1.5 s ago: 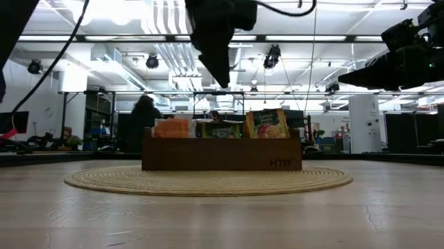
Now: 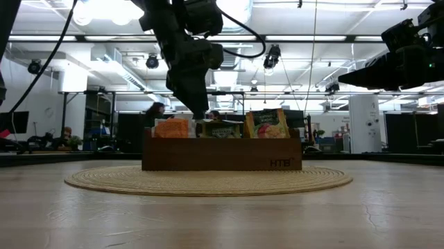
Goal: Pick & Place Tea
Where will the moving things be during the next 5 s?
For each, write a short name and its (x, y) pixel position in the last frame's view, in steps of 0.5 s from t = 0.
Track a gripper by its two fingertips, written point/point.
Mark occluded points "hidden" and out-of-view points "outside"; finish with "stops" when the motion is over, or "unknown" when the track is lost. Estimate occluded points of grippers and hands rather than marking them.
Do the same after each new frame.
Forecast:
green tea packet: (221, 136) (220, 131) (220, 126) (220, 120) (222, 115) (223, 114) (222, 115) (218, 124) (219, 138) (221, 142) (221, 142)
robot's left gripper: (200, 114)/(205, 109) (200, 120)/(205, 115) (201, 123)/(205, 117) (204, 119)/(204, 119) (213, 107)/(213, 107) (207, 107)/(207, 107) (213, 97)/(213, 97) (212, 108)/(212, 108) (215, 123)/(214, 123) (217, 115)/(212, 122) (232, 103)/(225, 111)

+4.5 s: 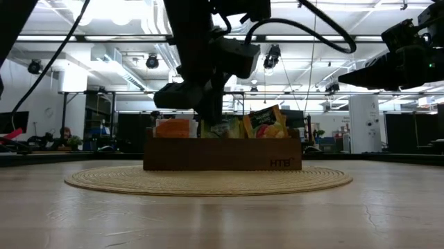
robot's left gripper: (216, 117)/(212, 123) (231, 101)/(224, 110) (249, 106)/(244, 114) (262, 99)/(260, 108) (266, 94)/(266, 104) (271, 95)/(271, 104) (274, 96)/(274, 105) (265, 115)/(264, 125) (274, 102)/(274, 113) (250, 108)/(244, 119) (274, 105)/(273, 117)

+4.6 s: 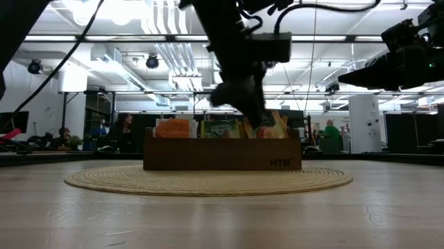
robot's left gripper: (258, 110)/(254, 121) (274, 103)/(273, 115) (267, 104)/(268, 116) (262, 81)/(263, 95) (262, 105)/(264, 117) (266, 98)/(269, 110) (254, 95)/(255, 108) (258, 95)/(260, 107) (255, 88)/(256, 101) (241, 83)/(243, 92) (223, 106)/(224, 111)

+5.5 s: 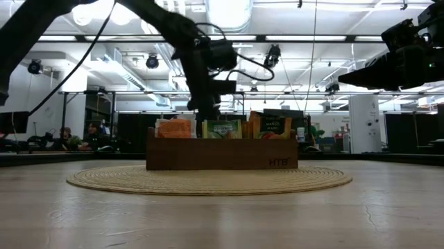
yellow lemon tea packet: hidden hidden hidden hidden hidden hidden hidden (212, 98) (217, 66) (230, 55) (234, 86)
robot's left gripper: (213, 129)/(212, 133) (206, 132)/(205, 136) (209, 135)/(209, 138) (207, 152)/(206, 154) (203, 162)/(202, 164) (198, 160)/(198, 160) (198, 143)/(198, 143) (206, 119)/(206, 119) (213, 50)/(213, 50) (226, 46)/(226, 46) (232, 81)/(232, 81)

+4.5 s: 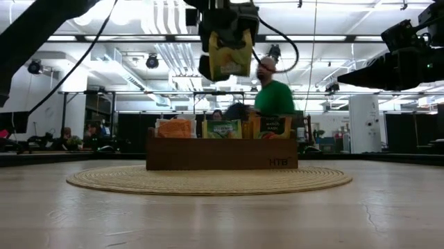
mango tea packet: (271, 138) (271, 138) (271, 138) (270, 138) (267, 138) (264, 138) (261, 138) stops
yellow lemon tea packet: (230, 55) (234, 86) (230, 110) (222, 129) (218, 136) (216, 134) (214, 133) (214, 136) stops
round woven placemat: (210, 179) (210, 179) (210, 179) (208, 179) (206, 178) (204, 177) (202, 176) stops
robot's left gripper: (226, 46)/(226, 46) (232, 81)/(232, 81) (229, 97)/(229, 97) (222, 112)/(222, 112) (215, 126)/(215, 126) (215, 125)/(215, 124) (202, 127)/(205, 121) (206, 111)/(208, 108) (220, 109)/(222, 110) (214, 115)/(217, 113) (207, 137)/(209, 136)

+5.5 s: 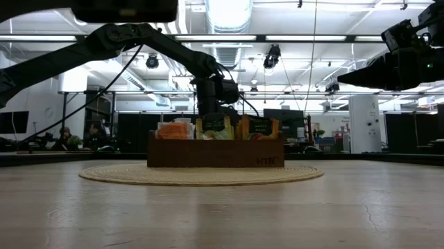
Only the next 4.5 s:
yellow tea packet: hidden hidden hidden hidden hidden (231, 93) (223, 98) (215, 119) (218, 133) (226, 113)
robot's left gripper: (206, 148)/(208, 148) (214, 148)/(217, 148) (210, 159)/(212, 159) (209, 155)/(209, 155) (218, 119)/(218, 119) (224, 85)/(224, 85) (214, 92)/(214, 92) (207, 115)/(207, 115) (213, 128)/(213, 128) (223, 116)/(223, 116)

